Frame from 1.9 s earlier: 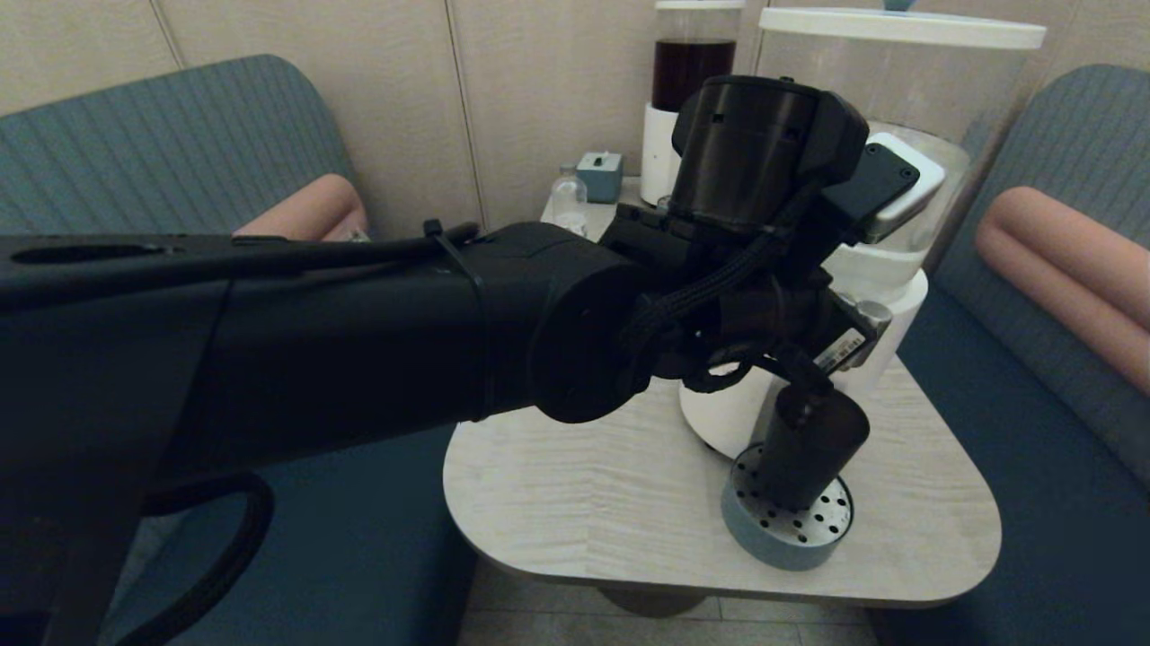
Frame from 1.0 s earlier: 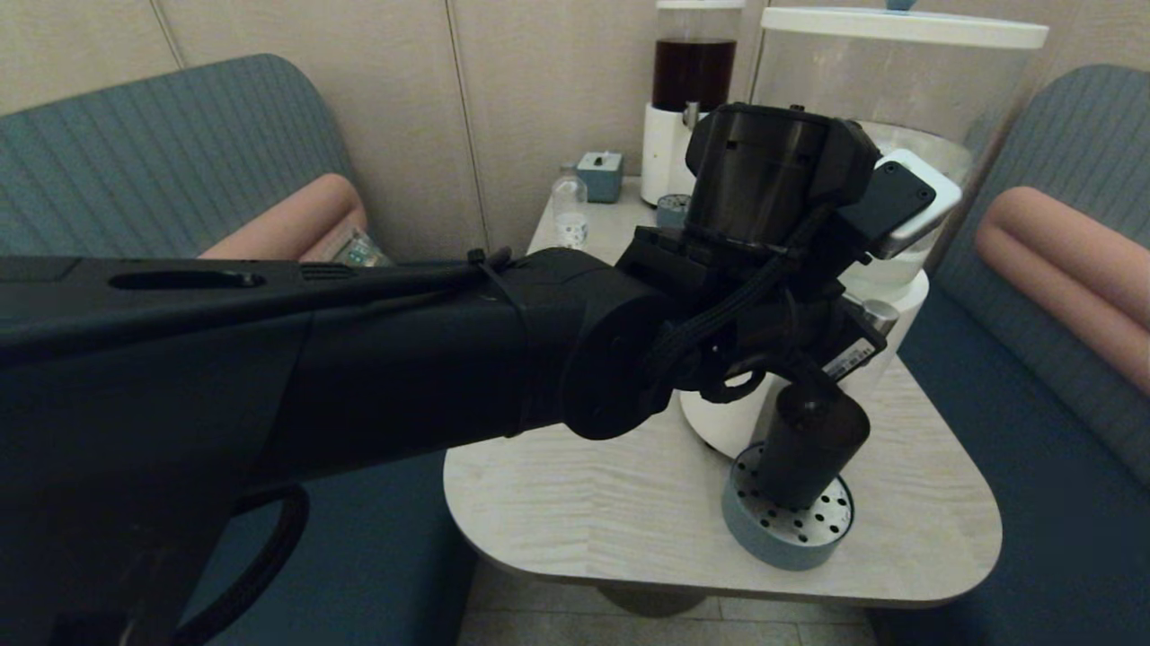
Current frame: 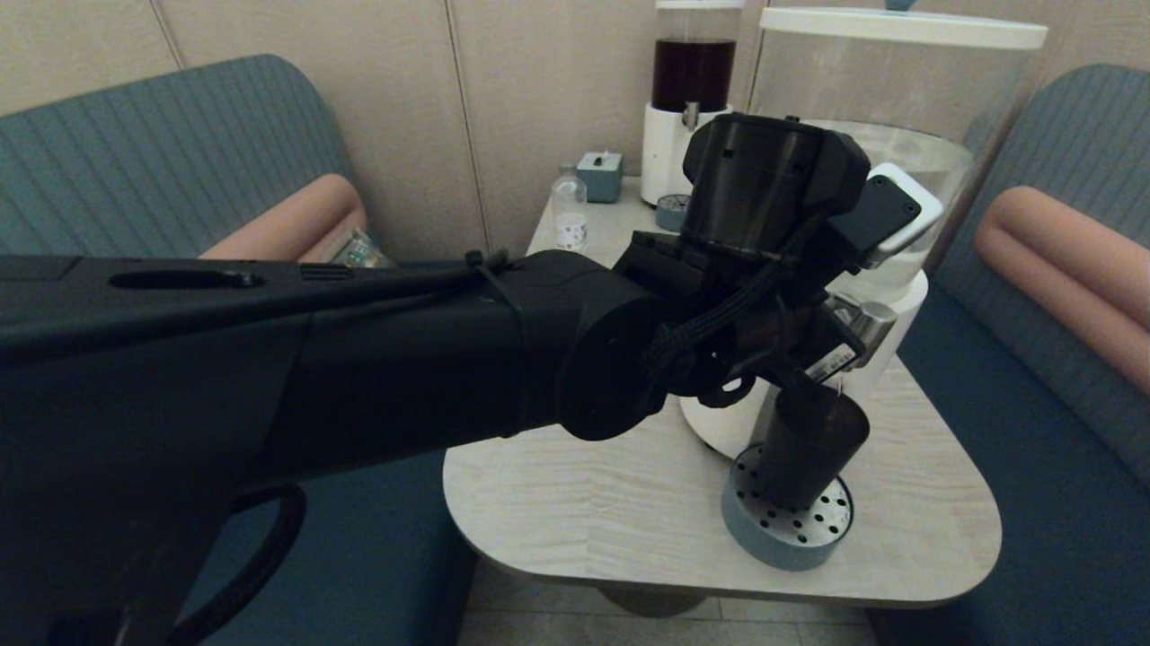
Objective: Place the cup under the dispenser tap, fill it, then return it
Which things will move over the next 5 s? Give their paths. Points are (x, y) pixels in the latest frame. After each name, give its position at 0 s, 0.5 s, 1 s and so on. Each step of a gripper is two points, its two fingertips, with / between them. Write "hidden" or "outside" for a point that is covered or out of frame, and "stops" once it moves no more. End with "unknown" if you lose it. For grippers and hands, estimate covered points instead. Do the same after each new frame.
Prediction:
robot's left gripper: (809, 295)/(811, 297) (793, 295)/(794, 297) (808, 282)/(809, 284) (833, 287)/(833, 289) (834, 293)/(835, 295) (838, 293)/(840, 295) (853, 290)/(854, 292) (860, 291)/(861, 293) (838, 259)/(839, 261) (721, 210)/(723, 212) (557, 293)/(559, 294)

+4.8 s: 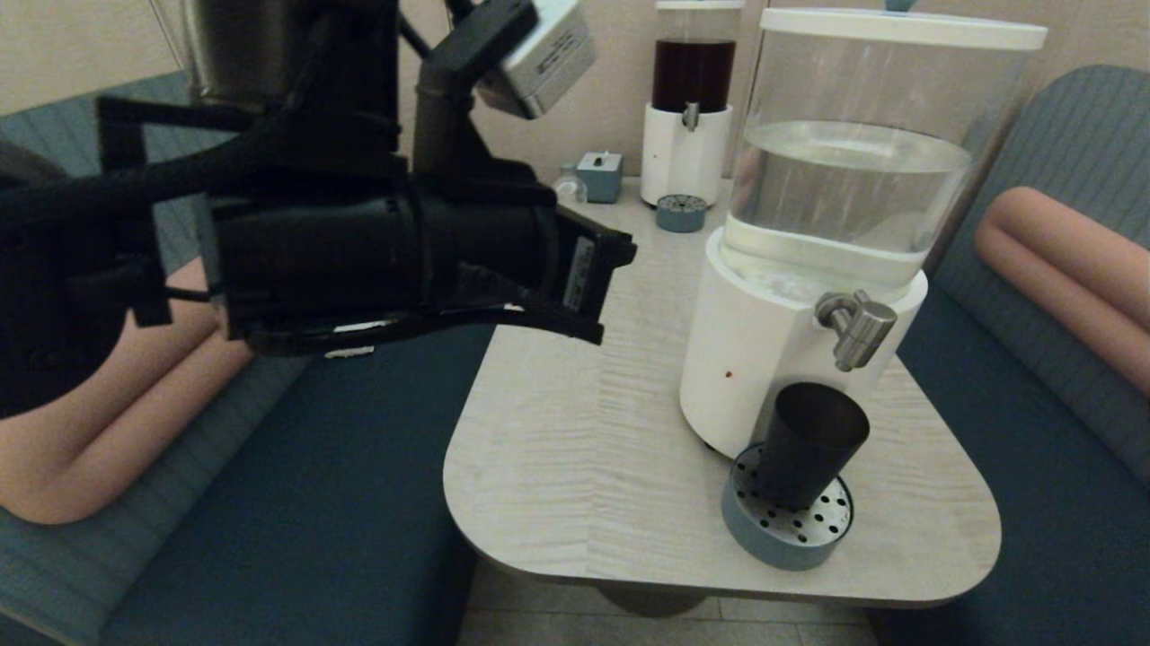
robot's left gripper: (627, 238)/(629, 239) (487, 358)/(488, 359) (495, 387)/(496, 388) (528, 396)/(539, 405) (567, 442)/(595, 498) (654, 448)/(689, 539) (686, 461)/(730, 555) (691, 464)/(735, 561) (694, 439)/(743, 528) (702, 426)/(753, 504) (716, 418)/(765, 497)

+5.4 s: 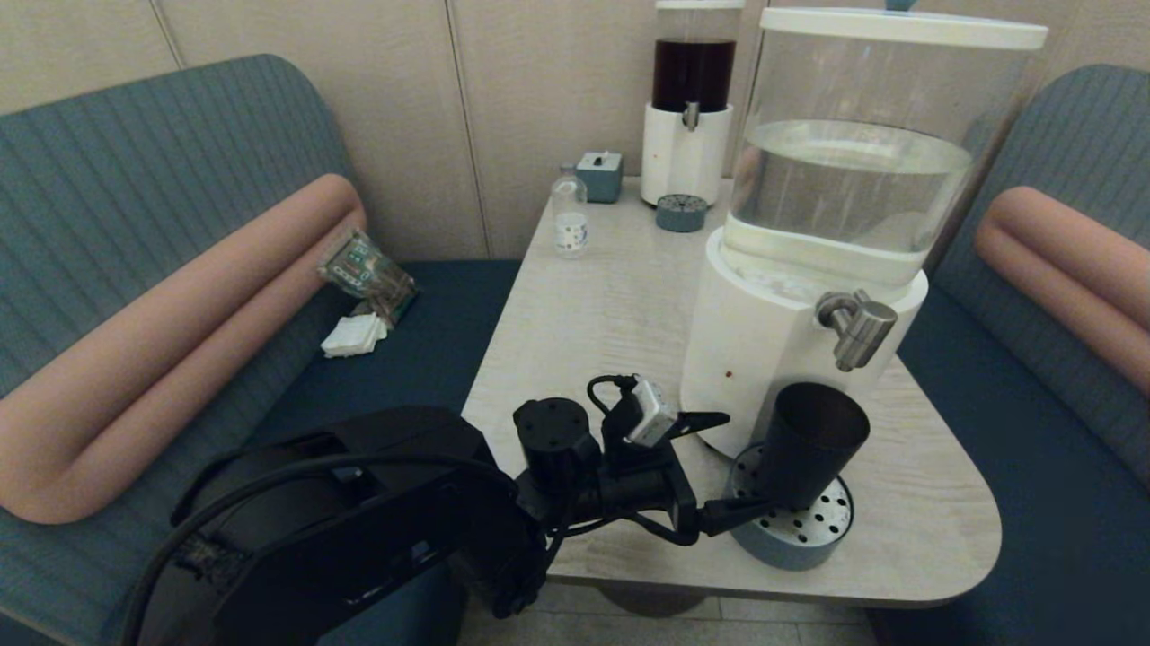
dark plastic cup: (810, 445) (810, 445) (813, 447) (816, 448) (816, 449) (816, 449) (814, 446) (816, 452) (813, 465) (792, 457) (720, 428)
robot's left gripper: (725, 413)/(774, 491) (748, 428)/(797, 511) (759, 423)/(809, 507) (776, 433)/(827, 520) (779, 426)/(831, 509) (776, 418)/(831, 498) (785, 432)/(819, 480) (788, 438)/(820, 484) (783, 454)/(816, 502) (769, 449)/(803, 497) (700, 425)/(733, 465)

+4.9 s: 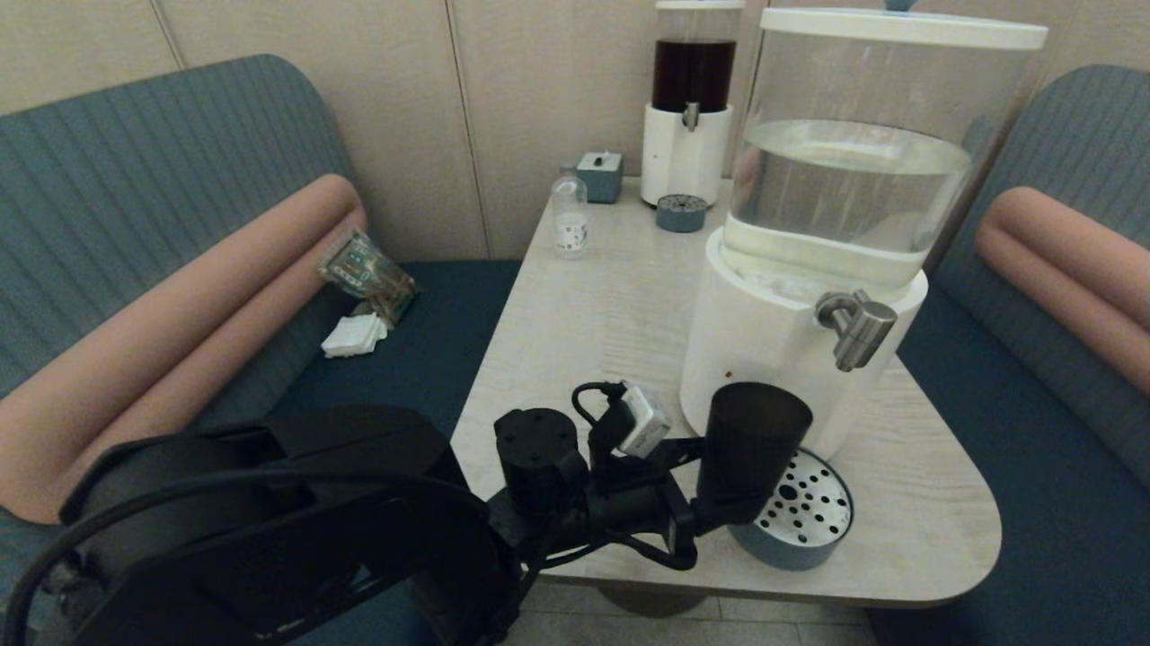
dark plastic cup: (751, 447) (639, 379) (567, 323) (527, 309) (522, 326) stops
robot's left gripper: (725, 439)/(758, 483) (621, 374)/(651, 402) (551, 321)/(580, 338) (519, 311)/(547, 323) (512, 329)/(539, 340) (515, 337)/(541, 348) (510, 337)/(547, 353) (504, 347)/(548, 366) (488, 374)/(537, 394) (446, 355)/(505, 377) (368, 328)/(413, 342)

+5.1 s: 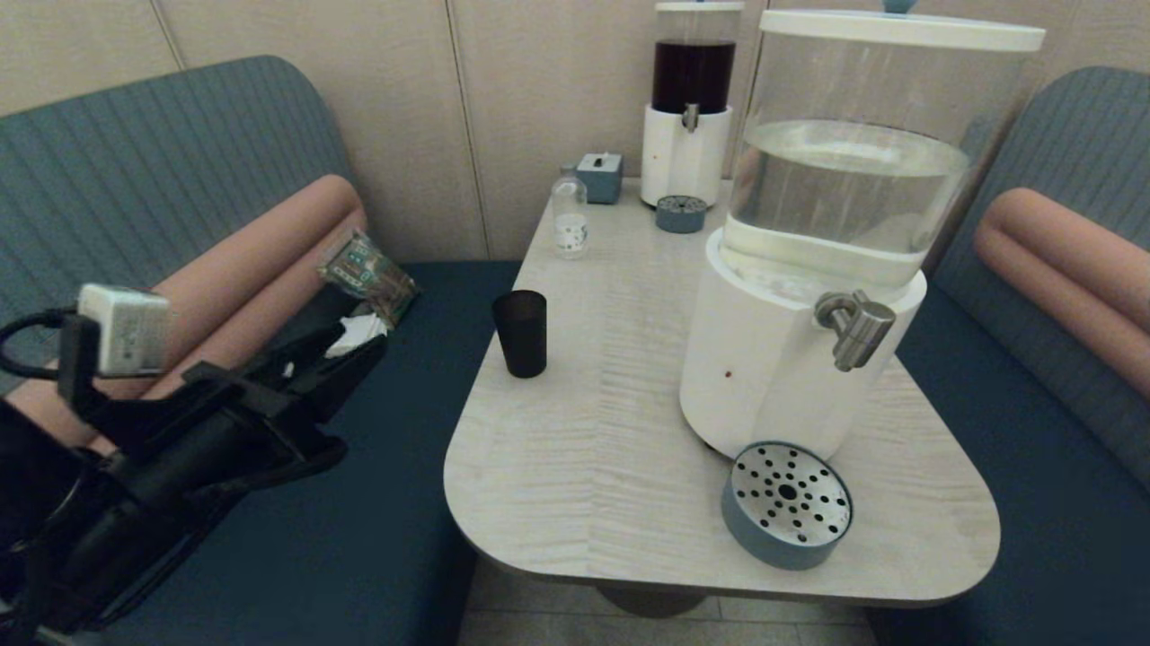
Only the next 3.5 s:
robot's left gripper: (337, 325)/(376, 335) (108, 300)/(110, 300) outside outside outside outside stops

